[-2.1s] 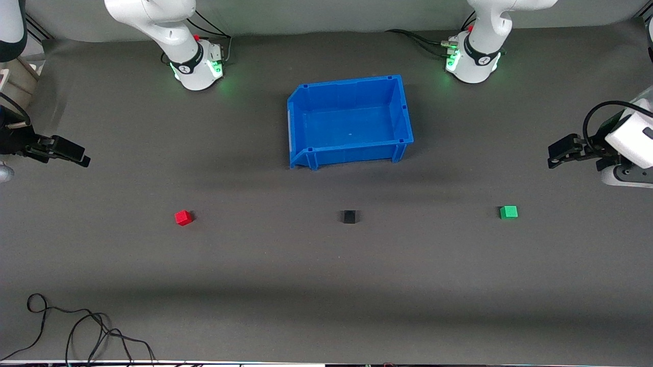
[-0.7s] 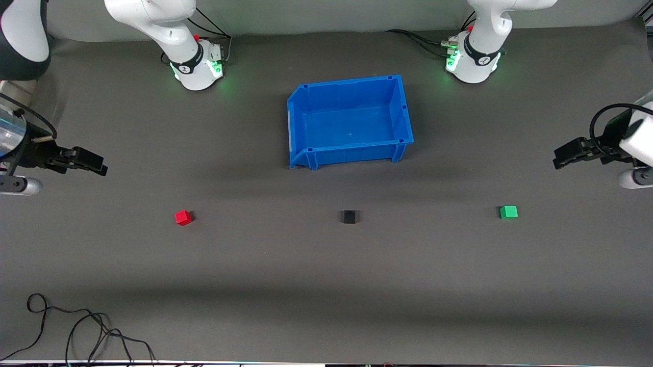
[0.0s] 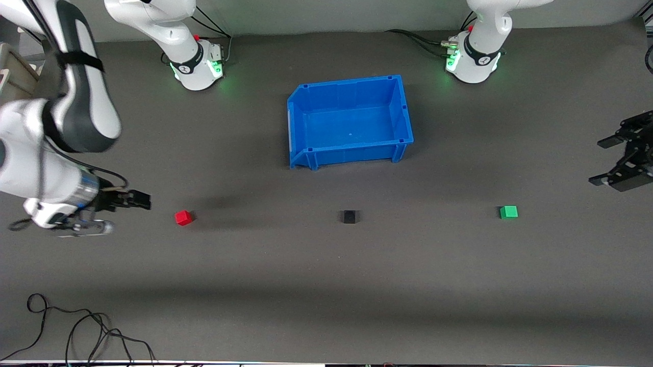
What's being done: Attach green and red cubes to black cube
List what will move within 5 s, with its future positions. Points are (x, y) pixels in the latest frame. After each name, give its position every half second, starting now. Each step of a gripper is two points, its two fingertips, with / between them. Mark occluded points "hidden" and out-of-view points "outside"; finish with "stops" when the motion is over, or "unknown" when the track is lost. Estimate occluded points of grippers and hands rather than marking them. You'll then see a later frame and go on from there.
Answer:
red cube: (184, 217) (184, 217) (184, 217) (184, 217) (184, 217) (184, 217) (184, 217) (184, 213) (201, 211) (231, 218) (275, 221)
green cube: (508, 212) (508, 212) (508, 212) (508, 212) (508, 212) (508, 211) (507, 210) (500, 222) (441, 224) (383, 219) (369, 221)
robot's left gripper: (592, 181)/(600, 147) (586, 193)/(582, 158) (550, 208)/(545, 176) (527, 214)/(522, 187) (521, 219)/(516, 194) (517, 221)/(511, 195) (511, 216)/(508, 204) (506, 230)/(504, 218) (439, 233)/(439, 221) (382, 228)/(382, 216) (369, 229)/(369, 218)
robot's right gripper: (118, 209)/(150, 207) (152, 232)/(180, 223) (166, 239)/(191, 228) (170, 232)/(194, 221) (176, 230)/(192, 222) (179, 228)/(192, 223) (180, 228)/(190, 224) (180, 222)/(191, 221) (196, 215)/(204, 221) (223, 219)/(226, 231) (271, 219)/(272, 231)

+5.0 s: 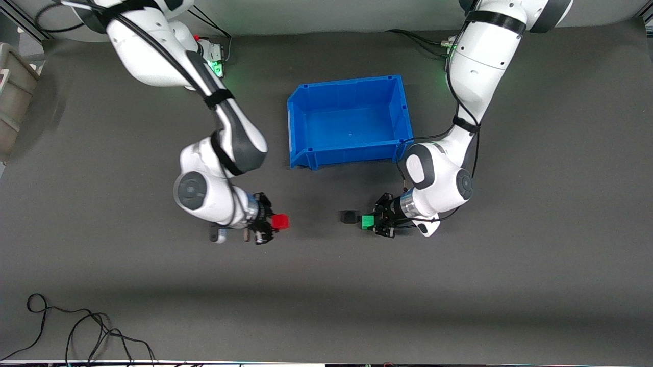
red cube: (280, 221) (301, 219) (323, 217) (328, 218) (328, 220) stops
green cube: (367, 221) (360, 220) (352, 218) stops
robot's left gripper: (369, 228)/(369, 217) (359, 225)/(359, 214) (354, 225)/(353, 214) (349, 227)/(348, 213) (362, 239)/(360, 213) (436, 244)/(437, 214) (519, 221)/(527, 193) (558, 188)/(578, 167) (560, 164)/(600, 162) (547, 169)/(590, 170) (547, 164)/(590, 166)
robot's right gripper: (276, 218)/(277, 231) (308, 215)/(309, 227) (318, 213)/(319, 224) (321, 214)/(322, 225) (323, 216)/(323, 228) (324, 220)/(324, 231) (325, 219)/(326, 243) (293, 215)/(296, 247) (190, 174)/(204, 207) (84, 158)/(118, 172) (73, 171)/(109, 176)

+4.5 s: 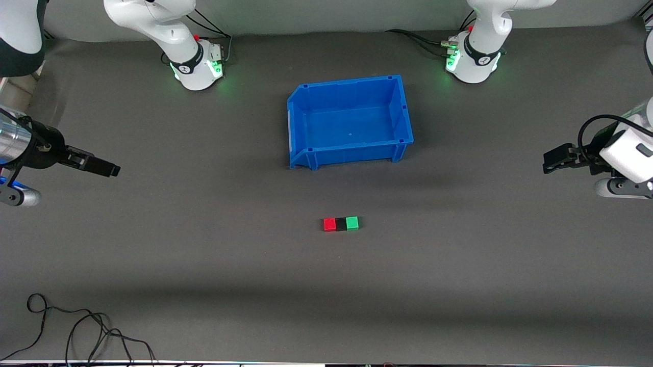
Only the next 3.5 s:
robot's right gripper: (82, 158)/(117, 171) (73, 171)/(109, 176) (75, 168)/(112, 170) (72, 168)/(108, 170) (64, 164)/(100, 167) (71, 159)/(108, 161) stops

